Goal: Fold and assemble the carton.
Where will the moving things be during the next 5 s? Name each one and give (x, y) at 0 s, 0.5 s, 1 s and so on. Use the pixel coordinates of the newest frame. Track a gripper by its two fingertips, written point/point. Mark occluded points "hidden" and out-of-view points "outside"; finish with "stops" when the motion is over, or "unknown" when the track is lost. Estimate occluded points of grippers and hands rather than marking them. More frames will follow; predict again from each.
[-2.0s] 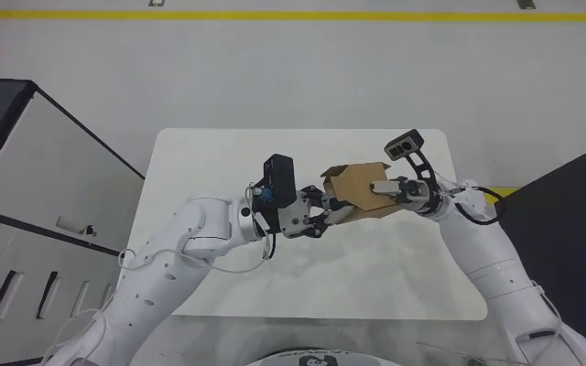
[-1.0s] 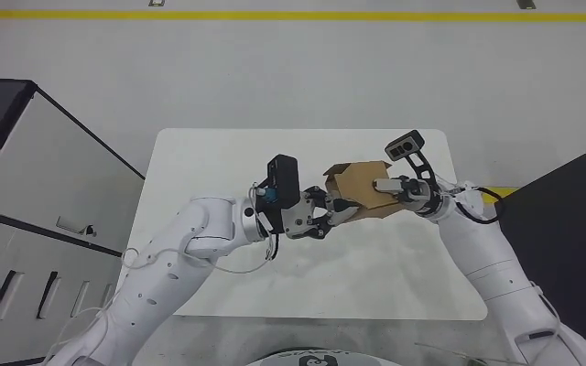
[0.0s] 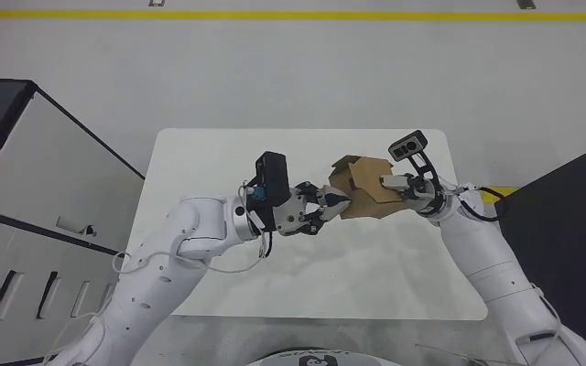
brown cardboard carton: (369, 188) (366, 193) (362, 199) (359, 201) (363, 197) (366, 197) (368, 199) (366, 204) (364, 207) (368, 199) (370, 198)
left gripper: (351, 199)/(351, 202) (353, 197)/(353, 200) (356, 194)/(356, 197) (365, 197)/(365, 199) (346, 176)/(346, 179) (341, 175)/(341, 178) (347, 187)/(347, 190) (352, 192)/(352, 194) (353, 197)/(353, 199) (330, 177)/(330, 179) (313, 168)/(313, 171)
right gripper: (381, 180)/(383, 187) (374, 186)/(376, 192) (367, 192)/(369, 198) (363, 198)/(365, 202) (369, 190)/(371, 196) (373, 189)/(375, 194) (374, 191)/(376, 197) (372, 197)/(374, 202) (371, 201)/(373, 206) (376, 193)/(378, 199) (383, 190)/(385, 196)

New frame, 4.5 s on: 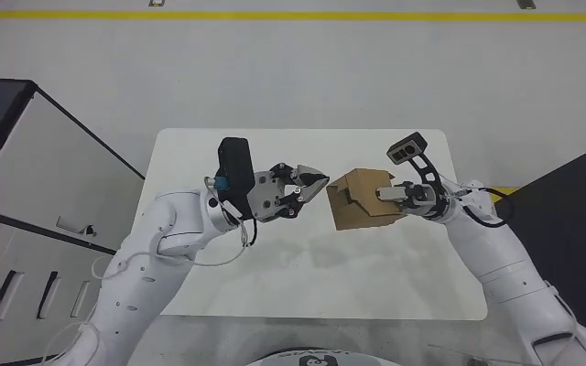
brown cardboard carton: (368, 199) (370, 198) (364, 197) (359, 197) (356, 200) (355, 205) (357, 211) (357, 212) (356, 214) (358, 218) (360, 221)
left gripper: (330, 177)/(330, 179) (313, 168)/(313, 171) (316, 180)/(316, 183) (320, 186)/(319, 189) (326, 188)/(324, 191) (333, 198)/(331, 201) (340, 208)/(338, 210) (339, 213)/(337, 214) (340, 218)/(337, 219) (344, 222)/(342, 224) (349, 226)/(346, 227)
right gripper: (376, 193)/(378, 199) (383, 190)/(385, 196) (374, 186)/(375, 192) (366, 184)/(368, 189) (361, 185)/(363, 191) (359, 191)/(361, 196) (361, 196)/(363, 201) (362, 197)/(363, 202) (359, 198)/(361, 204) (361, 202)/(362, 207) (362, 204)/(364, 210)

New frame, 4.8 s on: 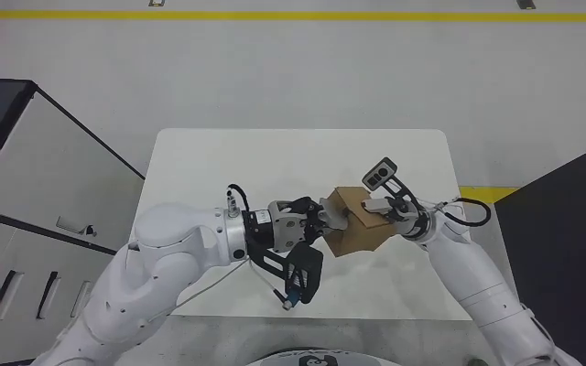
brown cardboard carton: (360, 221) (361, 221) (362, 221) (360, 221) (358, 219) (359, 220) (361, 221) (362, 218) (363, 215) (366, 213) (374, 214)
left gripper: (348, 225)/(345, 226) (350, 227)/(348, 228) (353, 229)/(350, 230) (353, 227)/(350, 228) (349, 223)/(347, 225) (350, 226)/(348, 227) (351, 228)/(349, 229) (347, 221)/(344, 222) (338, 202)/(335, 204) (352, 205)/(348, 207) (363, 215)/(360, 216)
right gripper: (362, 204)/(363, 210) (362, 204)/(364, 210) (363, 205)/(364, 210) (361, 205)/(363, 211) (360, 204)/(362, 210) (359, 205)/(361, 210) (360, 205)/(362, 210) (365, 202)/(367, 208) (369, 200)/(371, 205) (374, 200)/(376, 205) (384, 201)/(386, 207)

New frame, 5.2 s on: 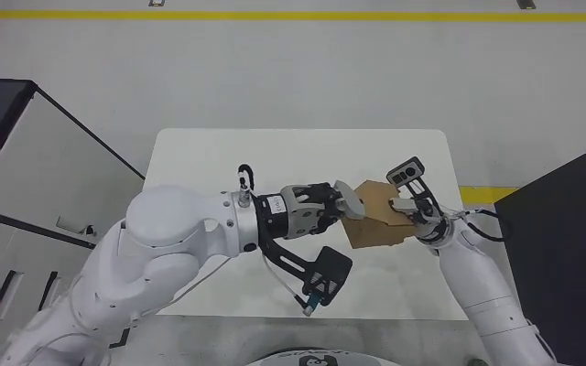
left gripper: (363, 216)/(360, 217) (364, 223)/(361, 224) (370, 236)/(366, 236) (374, 239)/(371, 239) (377, 242)/(373, 242) (378, 244)/(374, 244) (380, 244)/(376, 244) (379, 239)/(375, 239) (374, 232)/(371, 232) stops
right gripper: (389, 202)/(391, 208) (396, 205)/(397, 211) (397, 210)/(398, 217) (397, 212)/(398, 218) (397, 212)/(398, 217) (396, 210)/(397, 216) stops

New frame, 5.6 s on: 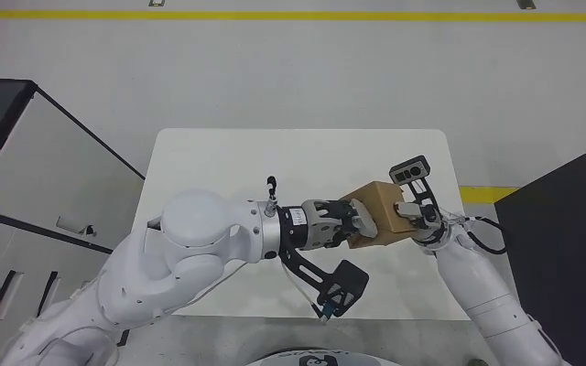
brown cardboard carton: (379, 215) (379, 218) (380, 214) (385, 211) (386, 205) (378, 190) (383, 180) (385, 174) (383, 173) (372, 172) (360, 176)
left gripper: (375, 235)/(372, 235) (380, 241)/(376, 241) (375, 235)/(372, 235) (371, 212)/(362, 230) (358, 188)/(344, 226) (312, 162)/(301, 223) (281, 149)/(286, 220) (266, 154)/(277, 225) (255, 154)/(271, 220) (254, 154)/(269, 219) (244, 154)/(260, 218)
right gripper: (394, 208)/(395, 213) (396, 210)/(396, 216) (400, 207)/(401, 213) (404, 204)/(404, 210) (400, 200)/(401, 206) (375, 196)/(376, 199) (365, 194)/(368, 193) (357, 193)/(360, 190) (356, 194)/(359, 191) (352, 197)/(354, 194) (343, 201)/(345, 197)

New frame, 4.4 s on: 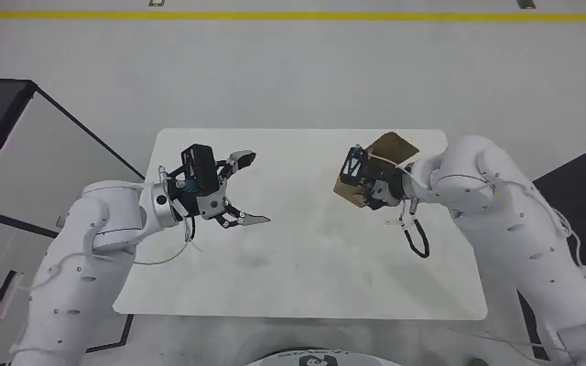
brown cardboard carton: (375, 171) (362, 175) (350, 179) (339, 183) (331, 190) (323, 196) (317, 201) stops
left gripper: (255, 154)/(271, 220) (246, 154)/(262, 218) (236, 154)/(253, 216) (229, 154)/(245, 215) (228, 154)/(244, 215) (227, 155)/(243, 216) (226, 156)/(243, 216) (226, 156)/(243, 216) (226, 156)/(243, 216) (249, 173)/(259, 234) (265, 192)/(271, 233)
right gripper: (353, 197)/(355, 193) (345, 200)/(347, 197) (336, 204)/(338, 200) (329, 208)/(330, 204) (324, 213)/(325, 209) (319, 218)/(319, 213) (315, 225)/(314, 213) (318, 226)/(317, 193) (335, 225)/(340, 185) (344, 214)/(344, 181) (346, 204)/(345, 182)

